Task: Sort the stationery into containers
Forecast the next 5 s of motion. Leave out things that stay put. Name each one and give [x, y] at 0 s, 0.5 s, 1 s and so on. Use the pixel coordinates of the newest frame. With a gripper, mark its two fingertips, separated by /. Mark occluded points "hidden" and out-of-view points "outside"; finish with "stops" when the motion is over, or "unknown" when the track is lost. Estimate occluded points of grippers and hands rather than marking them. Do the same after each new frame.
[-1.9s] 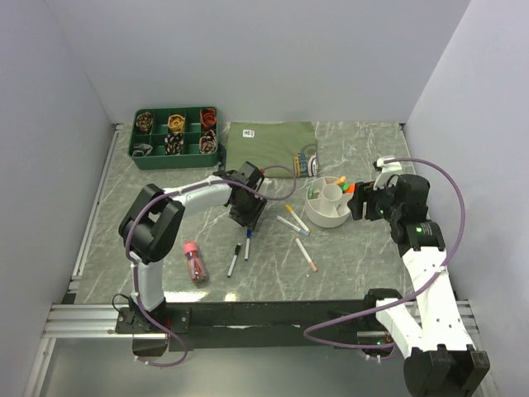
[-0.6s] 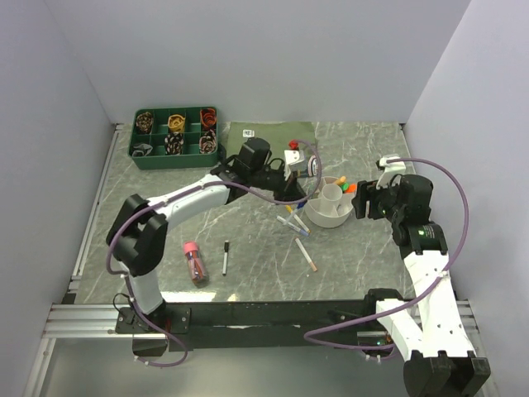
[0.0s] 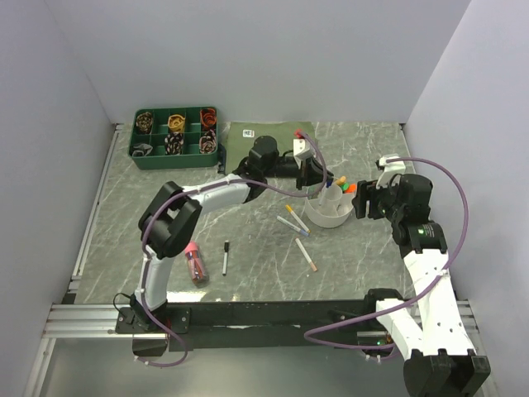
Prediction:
white marker with dark blue cap: [326, 191] [322, 204] [318, 209] stops
white marker with black cap: [226, 258] [226, 258] [226, 258] [226, 258] [226, 258] [221, 257] [260, 200] [303, 186] [321, 195] [320, 204] [318, 207]
robot's left gripper: [333, 178]/[333, 178] [329, 179]/[329, 188] [307, 172]/[311, 191] [227, 223]/[237, 228] [216, 238]/[229, 241] [227, 243]/[227, 243] [269, 175]/[269, 175] [312, 178]/[312, 179] [326, 179]/[326, 179] [324, 181]/[325, 187] [300, 186]/[301, 200]
robot's right gripper: [353, 200]/[375, 196] [350, 205]/[371, 201] [349, 203]/[370, 199] [345, 203]/[366, 199] [345, 203]/[365, 199] [345, 206]/[365, 202] [347, 205]/[368, 201] [351, 200]/[373, 195] stops

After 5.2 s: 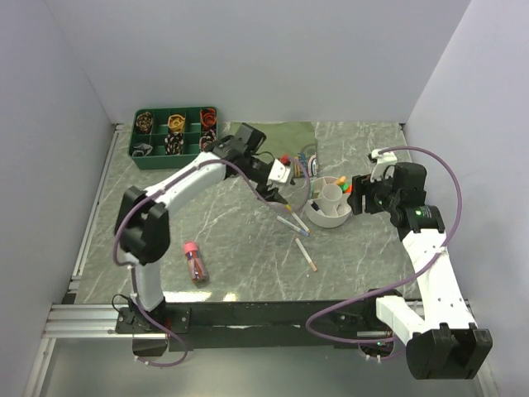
white marker with dark blue cap: [318, 209] [318, 209] [318, 209] hidden hidden [318, 209] [318, 209] [318, 209] [323, 210] [336, 212] [344, 205]
white marker with black cap: [318, 207] [318, 207] [318, 207] hidden hidden hidden hidden [318, 207] [323, 208] [337, 210] [346, 203]
white marker with peach cap: [306, 255] [306, 255] [306, 255] [305, 255] [306, 238] [308, 211] [320, 199] [339, 199] [348, 198] [349, 193] [345, 180]
robot's left gripper: [294, 186]/[288, 204] [298, 236]/[284, 247] [313, 246]/[301, 254] [312, 262]/[303, 268] [313, 263]/[310, 265] [308, 234]/[307, 234] [338, 172]/[338, 172] [356, 189]/[356, 189] [358, 197]/[358, 197] [363, 194]/[363, 194] [365, 173]/[365, 174]
robot's right gripper: [349, 199]/[369, 194] [351, 178]/[373, 174] [348, 184]/[368, 180] [346, 185]/[366, 181] [346, 186]/[365, 180] [352, 184]/[371, 179] [366, 174]/[388, 176] [370, 175]/[392, 178] [370, 176]/[392, 179] [368, 182]/[389, 185] [367, 181]/[389, 184]

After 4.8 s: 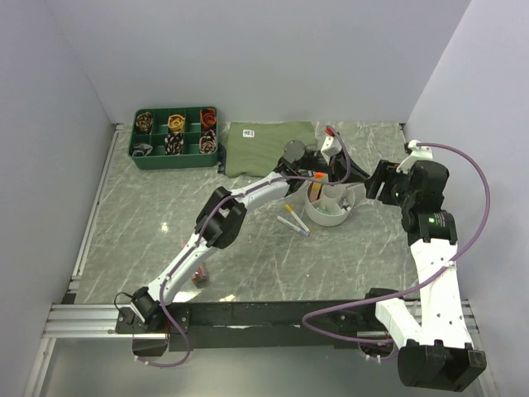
white marker with black cap: [345, 205] [348, 200] [350, 197] stops
white marker with peach cap: [348, 184] [340, 172] [335, 165] [333, 160] [331, 162] [333, 175] [326, 185] stops
robot's left gripper: [368, 179]/[368, 179] [348, 161]/[348, 162] [344, 166]/[344, 166] [335, 149]/[335, 149] [343, 164]/[343, 164] [340, 172]/[340, 172] [333, 167]/[334, 178] [287, 158]/[286, 173] [280, 215]/[276, 227] [298, 226]/[295, 236] [303, 227]/[301, 235]
robot's right gripper: [367, 182]/[389, 185] [366, 180]/[387, 183] [363, 178]/[384, 182] [364, 176]/[384, 180] [365, 178]/[385, 181] [364, 182]/[385, 185] [363, 182]/[383, 186] [357, 184]/[378, 184] [351, 198]/[370, 193] [352, 203]/[372, 197] [352, 204]/[372, 198]

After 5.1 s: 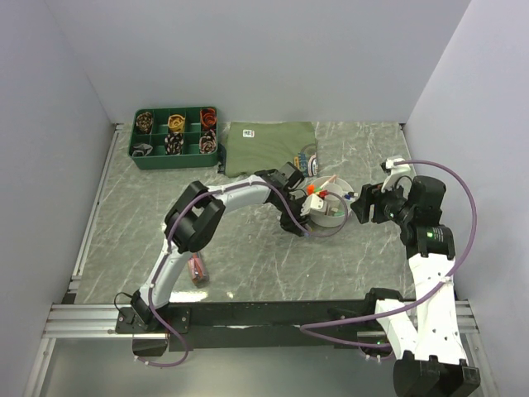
white marker with light blue cap: [293, 226] [295, 221] [310, 181] [326, 168] [327, 174] [324, 179] [322, 183] hidden hidden hidden hidden
robot's left gripper: [304, 228]/[302, 236] [298, 238]/[298, 238] [315, 193]/[315, 193] [335, 169]/[335, 169] [334, 169]/[334, 169] [330, 171]/[329, 173] [310, 161]/[309, 169] [258, 148]/[263, 159] [213, 185]/[229, 194] [202, 189]/[221, 194] [201, 189]/[220, 194]
robot's right gripper: [352, 204]/[372, 198] [352, 205]/[371, 200] [352, 200]/[370, 196] [353, 198]/[373, 195] [356, 201]/[375, 199] [357, 199]/[377, 197] [355, 190]/[374, 187] [308, 183]/[325, 175] [282, 181]/[295, 171] [288, 200]/[299, 189] [285, 208]/[292, 200]

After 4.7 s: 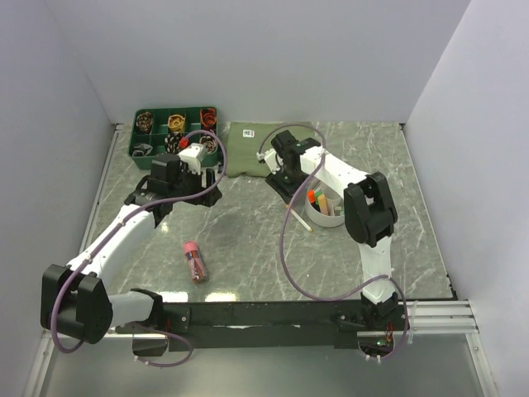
white marker with dark blue cap: hidden hidden hidden hidden [346, 193] [346, 194] [346, 198] [345, 205] [337, 211] [327, 213] [323, 211]
white marker with black cap: hidden hidden hidden hidden [349, 191] hidden hidden [345, 209] [338, 211] [327, 212] [321, 210]
white marker with peach cap: hidden hidden hidden hidden [319, 186] [320, 186] [324, 184] hidden [346, 198] [346, 201] [345, 204]
white marker with light blue cap: hidden hidden hidden hidden [322, 183] [324, 182] [328, 182] hidden [349, 201] [348, 204] [347, 207]
white marker with yellow cap: [298, 218] [298, 218] [298, 218] [298, 217] [291, 172] [303, 167] [313, 168] [322, 173] hidden hidden [349, 191]
robot's left gripper: [202, 189]/[221, 194] [200, 190]/[219, 194] [201, 189]/[220, 193] [201, 190]/[220, 194] [207, 178]/[228, 184] [212, 182]/[232, 187] [212, 178]/[233, 184] [216, 175]/[236, 181] [220, 176]/[240, 183] [215, 175]/[237, 181] [195, 183]/[221, 187]
robot's right gripper: [287, 203]/[295, 193] [286, 210]/[292, 203] [288, 212]/[292, 207] [288, 210]/[288, 210] [279, 157]/[279, 157] [305, 163]/[305, 163] [309, 150]/[309, 150] [319, 160]/[319, 160] [333, 168]/[333, 168] [342, 169]/[352, 167] [330, 178]/[349, 171]

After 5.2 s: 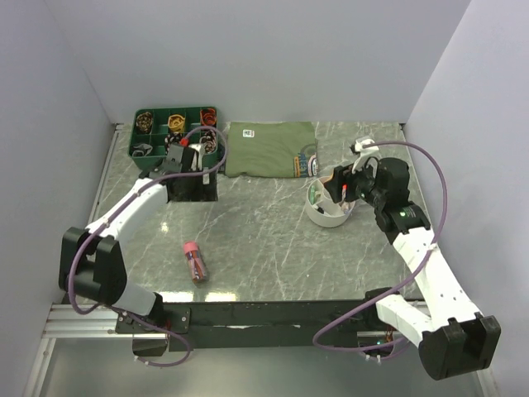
clear pencil tube with pink lid: [195, 261] [195, 261] [195, 261] [195, 261] [195, 261] [196, 261] [199, 257] [223, 209] [301, 163] [326, 174] [335, 176]
robot's left gripper: [190, 199]/[216, 198] [177, 259]/[205, 253] [127, 193]/[153, 178] [97, 204]/[126, 187] [90, 211]/[121, 194] [90, 212]/[121, 195] [91, 212]/[122, 195] [116, 196]/[144, 182] [164, 172]/[191, 172] [187, 159]/[213, 164] [195, 157]/[221, 162]
robot's right gripper: [325, 183]/[342, 176] [296, 200]/[311, 190] [247, 199]/[265, 190] [205, 226]/[226, 215] [185, 253]/[206, 240] [185, 256]/[204, 244] [187, 259]/[198, 250] [213, 192]/[224, 185] [297, 161]/[309, 154] [321, 170]/[335, 163] [331, 173]/[345, 168]

